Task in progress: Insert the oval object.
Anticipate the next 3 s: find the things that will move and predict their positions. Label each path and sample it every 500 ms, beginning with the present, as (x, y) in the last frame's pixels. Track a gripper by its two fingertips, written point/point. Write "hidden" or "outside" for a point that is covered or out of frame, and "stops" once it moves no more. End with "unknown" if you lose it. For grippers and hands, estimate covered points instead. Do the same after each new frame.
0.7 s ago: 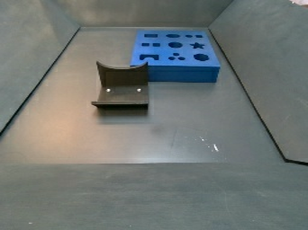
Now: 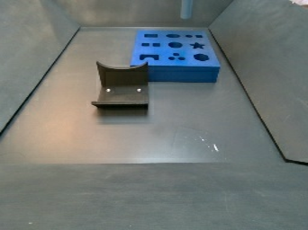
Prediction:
light blue oval peg: (187, 4) (187, 3) (185, 5) (181, 9) (181, 17) (174, 21) (175, 28)
robot gripper: outside outside outside (183, 4)/(183, 0) (181, 15)/(181, 11) (172, 19)/(173, 16) (173, 27)/(175, 24)

